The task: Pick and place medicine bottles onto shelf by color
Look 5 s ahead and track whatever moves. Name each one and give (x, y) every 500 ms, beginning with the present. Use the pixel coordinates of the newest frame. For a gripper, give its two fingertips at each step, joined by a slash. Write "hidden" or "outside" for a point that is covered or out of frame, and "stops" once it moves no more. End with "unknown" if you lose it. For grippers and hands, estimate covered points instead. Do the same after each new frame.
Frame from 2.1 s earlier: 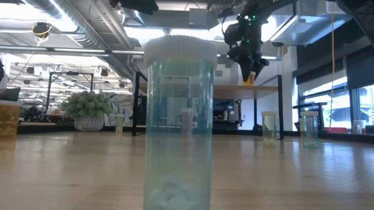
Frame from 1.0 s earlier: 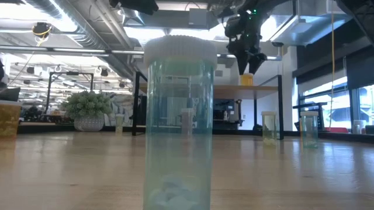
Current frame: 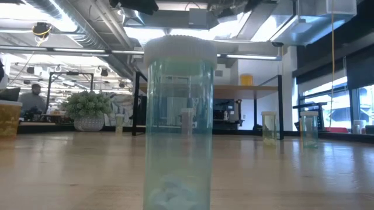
robot's left gripper: (154, 11)/(158, 8) (154, 12)/(158, 9) (153, 11)/(155, 5) (134, 4)/outside (113, 8)/outside (109, 4)/outside (109, 4)/outside (111, 3)/outside stops
robot's right gripper: outside/(245, 12) outside/(278, 1) outside outside outside outside/(303, 2) (330, 19)/(312, 41) (335, 65)/(315, 77) (328, 89)/(309, 96) (324, 97)/(305, 103) (318, 119)/(302, 122)

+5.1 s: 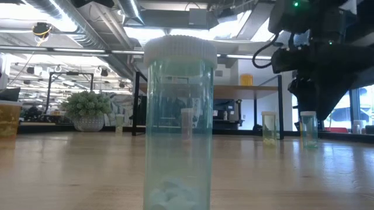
teal medicine bottle with white cap: (309, 130) (309, 130) (309, 130) (309, 130) (309, 129) (307, 120) (287, 69) (253, 31) hidden hidden hidden
robot's left gripper: (112, 4)/outside (112, 4)/outside (112, 4)/outside (112, 4)/outside (112, 4)/outside (112, 4)/outside (112, 4)/outside (130, 10)/outside (142, 17)/(146, 9) stops
robot's right gripper: (319, 121)/(304, 124) (316, 127)/(302, 129) (312, 126)/(301, 129) (311, 127)/(302, 128) (310, 126)/(304, 128) (305, 116)/(301, 119) (292, 67)/(289, 73) (247, 15)/(248, 23) (219, 30)/(222, 34) (213, 60)/(216, 62) (210, 81)/(214, 82)

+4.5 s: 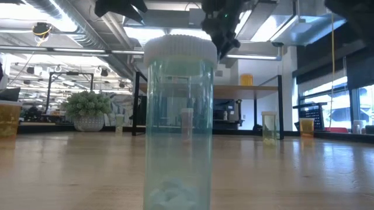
robot's left gripper: (142, 19)/(146, 11) (142, 19)/(146, 11) (142, 19)/(146, 11) (142, 19)/(147, 14) (142, 19)/(147, 13) (142, 19)/(147, 14) (142, 20)/(147, 14) (142, 31)/(148, 27) (151, 37)/(155, 34) (148, 41)/(152, 38) (148, 41)/(152, 39)
robot's right gripper: (213, 60)/(216, 62) (210, 81)/(214, 82) (211, 82)/(214, 82) (209, 82)/(212, 82) (208, 81)/(213, 83) (207, 78)/(212, 79) (209, 68)/(214, 70) (210, 37)/(214, 40) (199, 27)/(200, 33) (178, 54)/(179, 57) (173, 70)/(176, 73)

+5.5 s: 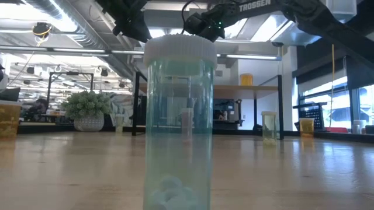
robot's right gripper: (173, 72)/(176, 75) (173, 78)/(176, 81) (172, 79)/(175, 82) (173, 80)/(174, 81) (174, 80)/(175, 82) (180, 82)/(181, 83) (183, 83)/(184, 85) (182, 83)/(184, 84) (184, 85)/(186, 88) (184, 84)/(186, 87) (186, 83)/(188, 86)

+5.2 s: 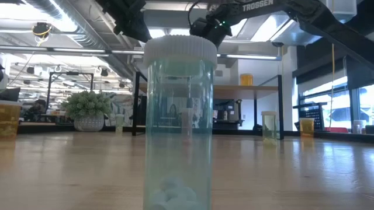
robot's right gripper: (187, 77)/(190, 80) (195, 72)/(197, 75) (200, 57)/(203, 59) (210, 33)/(211, 37) (212, 55)/(213, 60) (208, 81)/(209, 83) (208, 85)/(210, 85) stops

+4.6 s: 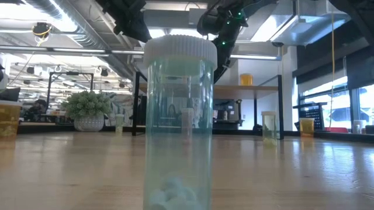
robot's left gripper: (149, 41)/(152, 39) (149, 41)/(152, 39) (148, 41)/(152, 39) (137, 42)/(140, 38) (120, 43)/(123, 36) (111, 27)/(110, 16) (103, 16)/(98, 4) (99, 11)/outside (104, 6)/outside stops
robot's right gripper: (210, 86)/(212, 85) (209, 86)/(211, 85) (209, 83)/(210, 83) (214, 42)/(213, 46) (247, 5)/(241, 15) (280, 2)/(269, 15) (281, 4)/(270, 18) (269, 8)/(261, 22) (275, 45)/(267, 55) (268, 74)/(259, 82) (274, 100)/(266, 106)

